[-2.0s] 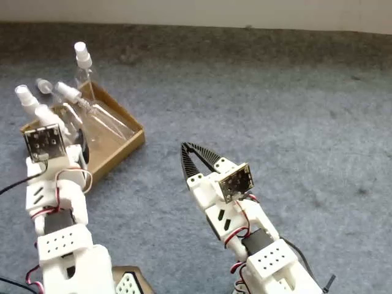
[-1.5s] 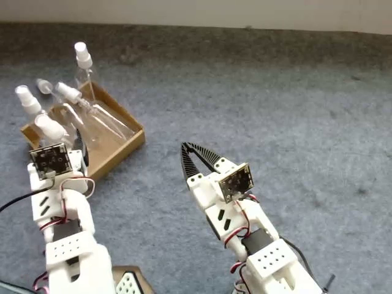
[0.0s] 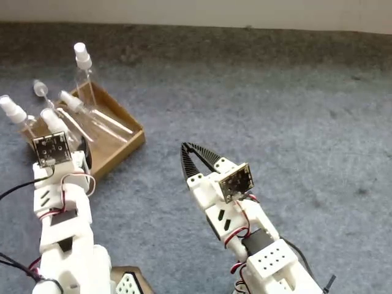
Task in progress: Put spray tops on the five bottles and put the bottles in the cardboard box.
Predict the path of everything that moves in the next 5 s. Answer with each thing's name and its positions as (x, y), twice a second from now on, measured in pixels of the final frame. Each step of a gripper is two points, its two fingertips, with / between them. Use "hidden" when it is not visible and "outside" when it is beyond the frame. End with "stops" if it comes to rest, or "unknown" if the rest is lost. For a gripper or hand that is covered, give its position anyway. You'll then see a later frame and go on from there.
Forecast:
clear spray bottle: (66, 139) (69, 144) (68, 152) (66, 157) stops
left gripper: (61, 140)/(83, 136) (64, 144)/(86, 141) (63, 150)/(91, 145) (62, 156)/(94, 151) (61, 158)/(93, 153) (58, 157)/(89, 150) (59, 154)/(83, 150) (61, 150)/(77, 149) (65, 155)/(76, 156) (71, 169)/(83, 170) (78, 174)/(90, 175)
right gripper: (182, 144)/(185, 143) (182, 144)/(185, 143) (182, 144)/(185, 143) (182, 144)/(185, 143) (182, 144)/(185, 143) (182, 144)/(185, 143) (203, 138)/(206, 137) (224, 132)/(228, 131) (261, 141)/(264, 141) (299, 167)/(304, 167) (297, 171)/(301, 171)

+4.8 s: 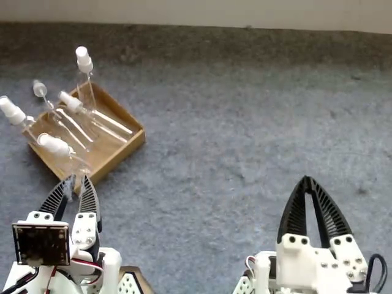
left gripper: (74, 175)/(85, 175) (83, 174)/(96, 176) (100, 173)/(110, 177) (103, 183)/(114, 185) (106, 192)/(117, 192) (108, 205)/(119, 205) (101, 203)/(112, 202) stops
right gripper: (304, 176)/(309, 176) (285, 163)/(289, 162) (269, 167)/(273, 167) (263, 180)/(267, 179) (258, 193)/(261, 192) (254, 206)/(258, 205) stops

